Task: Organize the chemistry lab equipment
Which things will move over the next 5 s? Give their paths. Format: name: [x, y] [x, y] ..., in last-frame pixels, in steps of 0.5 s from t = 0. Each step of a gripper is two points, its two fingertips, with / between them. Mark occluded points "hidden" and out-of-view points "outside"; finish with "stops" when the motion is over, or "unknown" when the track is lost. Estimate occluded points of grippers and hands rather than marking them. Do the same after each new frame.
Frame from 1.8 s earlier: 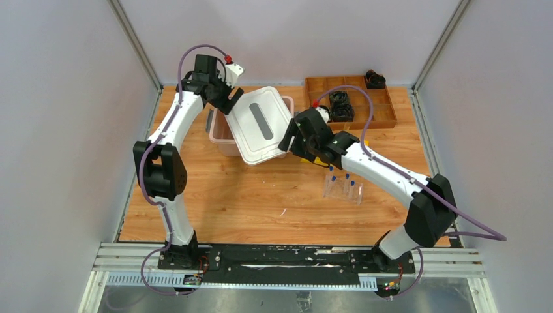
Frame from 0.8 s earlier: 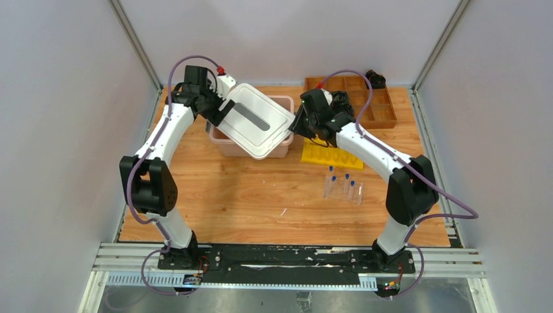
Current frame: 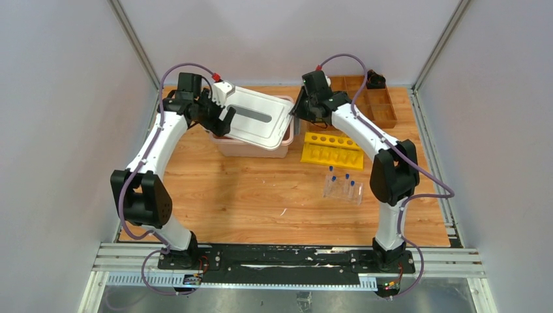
robot's left gripper: [213, 118]/[230, 130] [208, 114]/[223, 123] [202, 109]/[215, 115] [206, 114]/[218, 119] [209, 124]/[220, 129] [208, 119]/[219, 124] [186, 116]/[199, 121] [186, 119]/[199, 124] [193, 117]/[206, 122] [204, 113]/[217, 120] [196, 109]/[217, 116]
robot's right gripper: [292, 113]/[296, 115] [297, 106]/[303, 108] [296, 107]/[305, 109] [291, 108]/[300, 110] [293, 108]/[304, 110] [293, 103]/[305, 105] [282, 114]/[296, 115] [285, 114]/[294, 114] [286, 115]/[293, 114] [288, 117]/[299, 117] [290, 117]/[312, 120]

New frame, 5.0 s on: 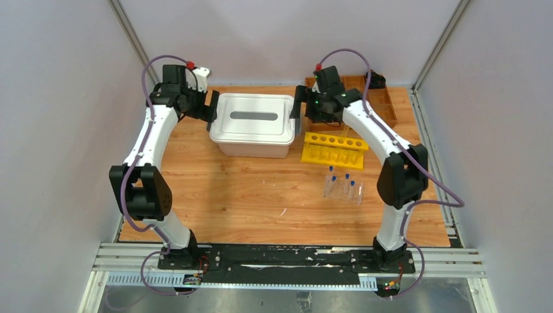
robot's left gripper: [196, 109]/[217, 116] [201, 112]/[221, 118] [203, 117]/[221, 123] [207, 119]/[223, 127] [208, 119]/[222, 127] [203, 118]/[223, 126] [198, 123]/[215, 121] [213, 126]/[223, 121] [213, 124]/[221, 121] [214, 123]/[223, 124] [204, 110]/[225, 117]
robot's right gripper: [291, 117]/[312, 120] [285, 117]/[302, 125] [280, 120]/[295, 130] [283, 120]/[293, 126] [284, 122]/[293, 125] [286, 123]/[295, 125] [287, 123]/[298, 124] [286, 122]/[296, 122] [286, 122]/[296, 122] [286, 122]/[295, 122] [279, 116]/[302, 114]

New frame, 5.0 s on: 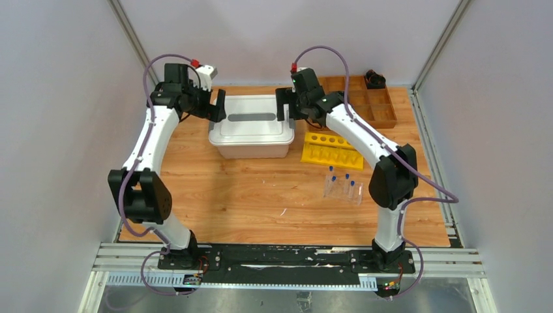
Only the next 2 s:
robot's left gripper: [203, 108]/[225, 116] [178, 140]/[204, 147] [190, 156]/[214, 160] [198, 151]/[220, 155] [195, 150]/[218, 154]
robot's right gripper: [279, 115]/[302, 113] [368, 117]/[397, 124] [385, 164]/[411, 173] [378, 161]/[402, 168] [369, 161]/[393, 164]

